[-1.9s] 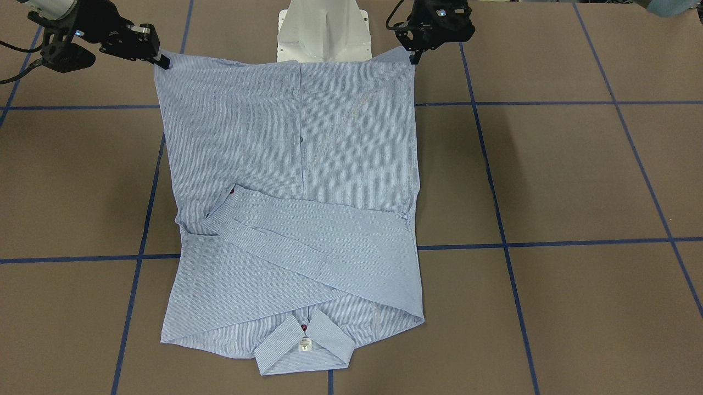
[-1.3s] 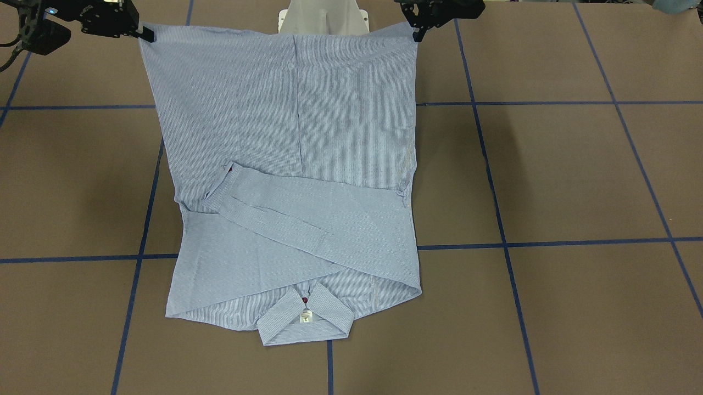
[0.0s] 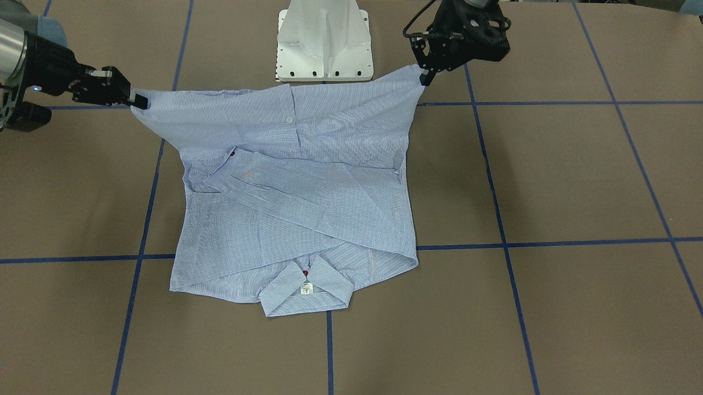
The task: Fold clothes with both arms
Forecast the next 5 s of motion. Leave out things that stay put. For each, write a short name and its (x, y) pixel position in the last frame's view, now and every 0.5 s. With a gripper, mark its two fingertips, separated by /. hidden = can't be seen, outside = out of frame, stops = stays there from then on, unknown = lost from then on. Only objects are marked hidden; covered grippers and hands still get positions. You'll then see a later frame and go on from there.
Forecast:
light blue striped shirt: (292, 191) (294, 204) (296, 218) (297, 226) stops
robot's left gripper: (425, 111)/(424, 111) (429, 170)/(429, 170) (430, 207)/(430, 207) (435, 229)/(435, 229) (429, 234)/(429, 234) (430, 235)/(426, 234) (456, 237)/(423, 235) (458, 229)/(420, 225) stops
robot's right gripper: (148, 129)/(148, 129) (156, 185)/(156, 185) (166, 220)/(166, 220) (169, 231)/(168, 231) (169, 234)/(169, 234) (171, 242)/(158, 239) (174, 230)/(144, 225) (196, 183)/(166, 182) (197, 171)/(168, 171) (201, 174)/(176, 173) (193, 176)/(187, 176)

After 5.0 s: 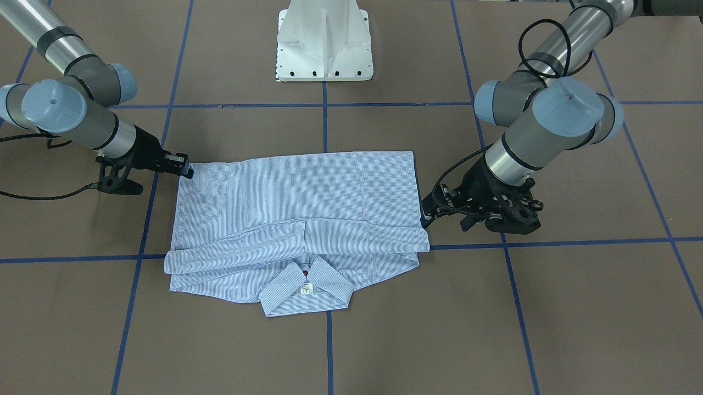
light blue striped shirt: (298, 227) (282, 213) (270, 195) (263, 175) (255, 154) (253, 148) (253, 148) (253, 148) (253, 148) (258, 151) (271, 160)
robot's left gripper: (460, 229)/(423, 225) (464, 232)/(427, 229) (468, 234)/(431, 230) (469, 233)/(431, 230) (461, 212)/(424, 206) (404, 153)/(372, 150) (378, 135)/(349, 137) (380, 140)/(353, 144) (380, 145)/(358, 149) (373, 149)/(362, 151) (374, 162)/(374, 162)
robot's right gripper: (192, 176)/(187, 176) (185, 158)/(185, 158) (184, 97)/(184, 97) (200, 44)/(200, 44) (222, 46)/(202, 55) (201, 67)/(173, 82) (193, 71)/(164, 88) (192, 73)/(164, 90) (190, 74)/(162, 90) (189, 76)/(160, 92) (185, 77)/(156, 93)

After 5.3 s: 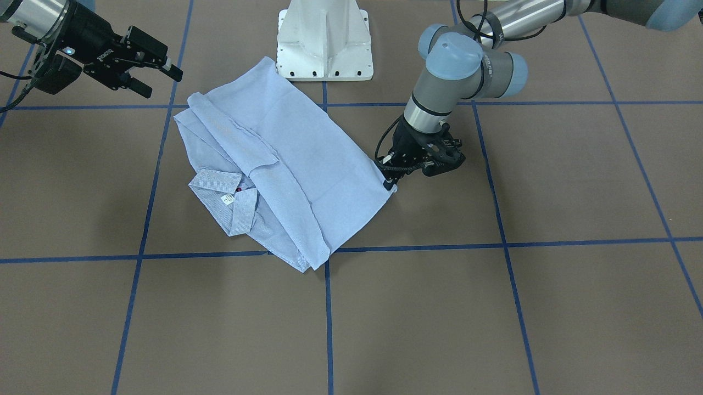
light blue striped shirt: (280, 166) (288, 186) (297, 205) (304, 223) (306, 226) (308, 229) stops
robot's left gripper: (387, 189)/(387, 189) (397, 257)/(396, 257) (372, 301)/(371, 301) (364, 311)/(363, 312) (378, 304)/(350, 310) (427, 272)/(392, 276) (468, 235)/(434, 235) (473, 228)/(440, 228) stops
robot's right gripper: (181, 79)/(153, 95) (177, 82)/(149, 97) (171, 85)/(143, 100) (169, 92)/(141, 105) (173, 106)/(144, 118) (207, 128)/(170, 133) (262, 157)/(218, 159) (309, 189)/(268, 190) (322, 200)/(283, 202) (313, 202)/(276, 204) (303, 204)/(266, 206)

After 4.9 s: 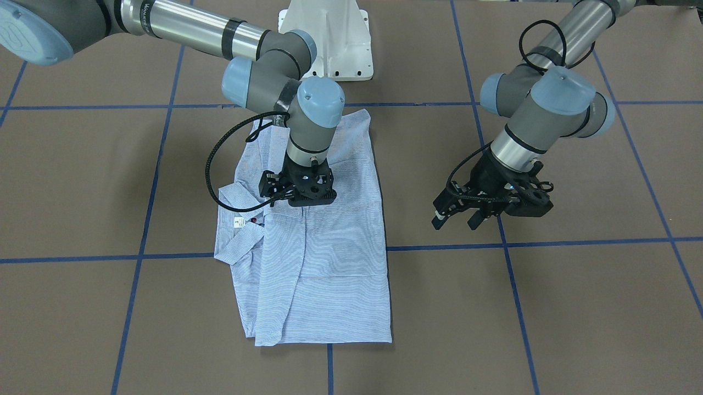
robot's left gripper: (468, 228)/(435, 227) (466, 228)/(433, 227) (462, 228)/(428, 226) (457, 227)/(423, 225) (446, 212)/(413, 208) (411, 162)/(381, 161) (386, 135)/(358, 138) (377, 122)/(351, 125) (373, 119)/(349, 121) stops
robot's right gripper: (306, 202)/(269, 205) (289, 209)/(251, 213) (241, 209)/(200, 214) (200, 206)/(156, 212) (220, 180)/(176, 189) (233, 146)/(188, 155) (246, 128)/(202, 136) (250, 122)/(207, 131) stops

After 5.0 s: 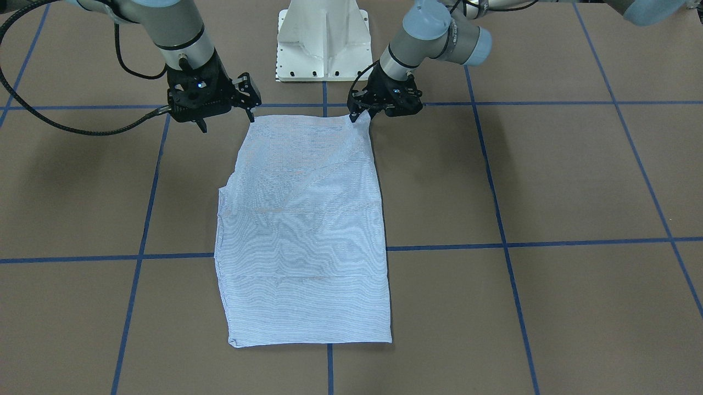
robot's left gripper: (368, 119)/(350, 121) (365, 120)/(353, 121) (359, 121)/(358, 121) (358, 118)/(357, 118) (353, 113)/(353, 113) stops
robot's right gripper: (251, 120)/(208, 130) (251, 119)/(208, 129) (251, 120)/(208, 129) (265, 115)/(223, 120) (279, 113)/(242, 109) (282, 115)/(249, 105) (278, 125)/(247, 114) (277, 136)/(247, 124) stops

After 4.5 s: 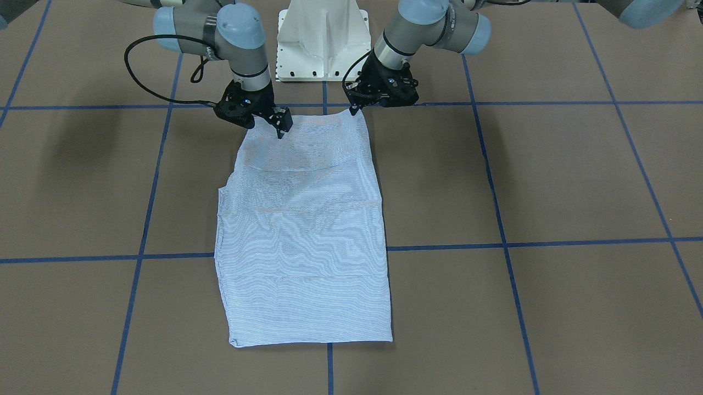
light blue striped shirt: (304, 234) (304, 233) (304, 233) (303, 232) (304, 228) (307, 211) (314, 176) (321, 140) (324, 126) (324, 135) (326, 154)
robot's left gripper: (353, 114)/(352, 114) (353, 115)/(353, 115) (353, 115)/(353, 115) (353, 115)/(353, 115) (351, 112)/(351, 112) (351, 93)/(351, 93) (358, 65)/(358, 65) (370, 20)/(369, 20) (368, 11)/(367, 11) (376, 40)/(375, 40) (391, 88)/(391, 88)
robot's right gripper: (280, 137)/(249, 125) (278, 136)/(248, 125) (277, 136)/(251, 126) (268, 134)/(263, 132) (270, 126)/(269, 126) (275, 109)/(274, 109) (280, 72)/(279, 71) (278, 41)/(277, 41) (278, 35)/(276, 35) (275, 66)/(274, 66) (278, 105)/(276, 104)

